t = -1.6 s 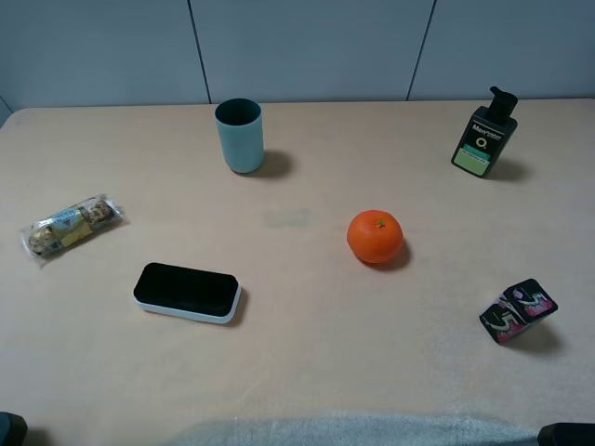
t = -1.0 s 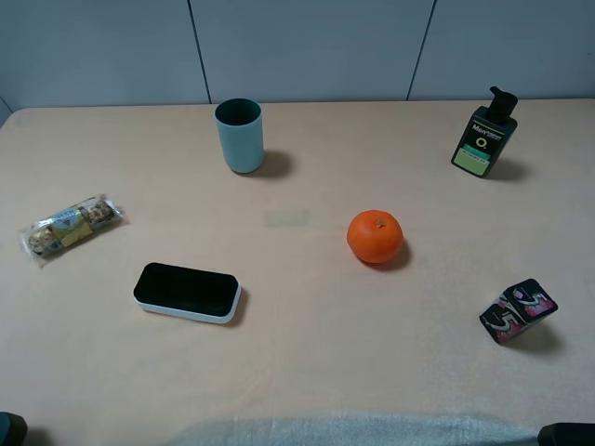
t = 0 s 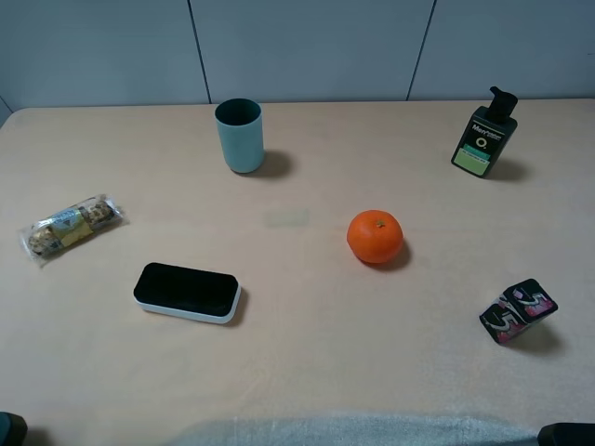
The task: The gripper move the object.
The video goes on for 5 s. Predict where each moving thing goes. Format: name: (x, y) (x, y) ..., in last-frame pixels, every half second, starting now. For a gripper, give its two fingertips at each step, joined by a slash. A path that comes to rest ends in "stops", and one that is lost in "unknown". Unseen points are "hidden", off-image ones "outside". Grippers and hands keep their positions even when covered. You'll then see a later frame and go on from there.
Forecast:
black robot gripper: outside outside outside outside outside (569, 278)/(593, 267) (573, 289)/(593, 278) (550, 313)/(593, 301) (528, 304)/(593, 292) (514, 300)/(582, 288) (510, 308)/(577, 296)

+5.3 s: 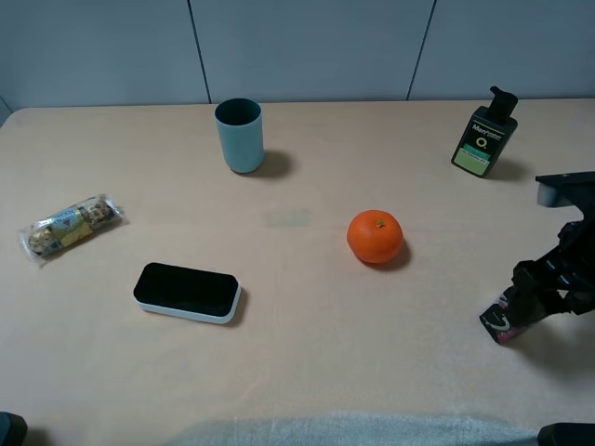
black and pink gum box: (518, 311) (518, 311) (518, 311) (518, 311) (518, 311) (517, 311) (512, 309) (513, 309) (511, 291) (508, 219) (507, 164)
black robot gripper: (510, 320)/(576, 309) (493, 320)/(561, 309) (489, 323)/(553, 313) (485, 328)/(547, 319) (484, 329)/(542, 319) (487, 326)/(537, 316) (495, 319)/(525, 307) (495, 318)/(526, 307) (494, 300)/(525, 289) (491, 228)/(522, 216) (488, 174)/(520, 160)

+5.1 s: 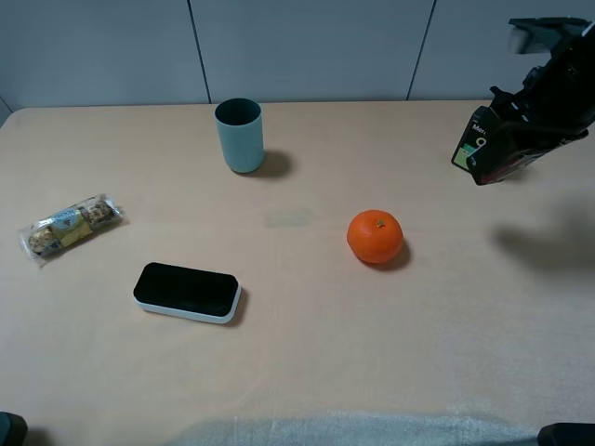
black and pink gum box: (507, 155) (418, 135) (359, 129) (332, 138) (311, 150) (302, 162) (298, 161) (297, 162) (300, 164) stops
black robot gripper: (487, 165)/(520, 151) (401, 147)/(431, 130) (345, 143)/(371, 125) (320, 153)/(343, 134) (300, 166)/(322, 146) (292, 179)/(313, 160) (288, 179)/(308, 159) (288, 180)/(308, 160) (290, 182)/(311, 162) stops

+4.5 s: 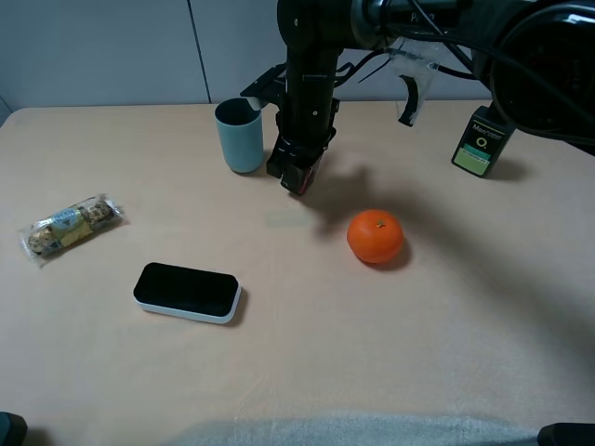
black robot gripper: (292, 184)/(313, 164) (293, 184)/(314, 164) (295, 184)/(315, 164) (295, 184)/(316, 164) (293, 185)/(318, 162) (290, 187)/(321, 160) (291, 175)/(328, 146) (309, 134)/(355, 104) (378, 108)/(436, 83) (486, 123)/(561, 110) (558, 178)/(588, 167)

